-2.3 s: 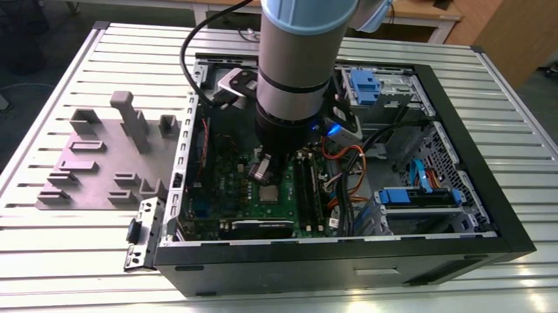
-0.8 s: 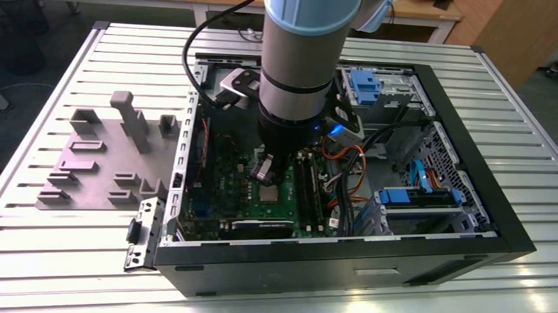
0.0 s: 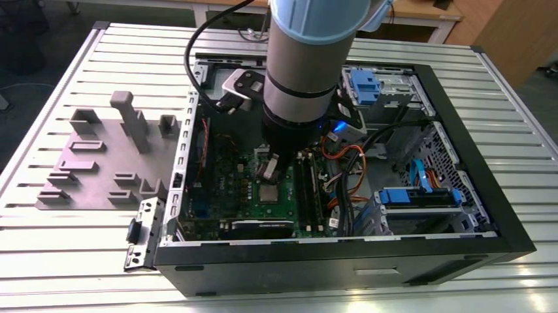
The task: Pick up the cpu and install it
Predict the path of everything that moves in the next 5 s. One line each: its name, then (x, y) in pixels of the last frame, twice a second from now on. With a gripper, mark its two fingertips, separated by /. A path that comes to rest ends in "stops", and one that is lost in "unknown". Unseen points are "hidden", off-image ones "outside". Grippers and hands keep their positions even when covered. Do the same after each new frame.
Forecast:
gripper: (282, 178)/(282, 178) (284, 173)/(284, 173) (286, 173)/(286, 173) (289, 171)/(289, 172) (291, 169)/(291, 170) (292, 168)/(292, 169) (293, 165)/(293, 165) (293, 164)/(293, 164) (294, 162)/(294, 162) stops

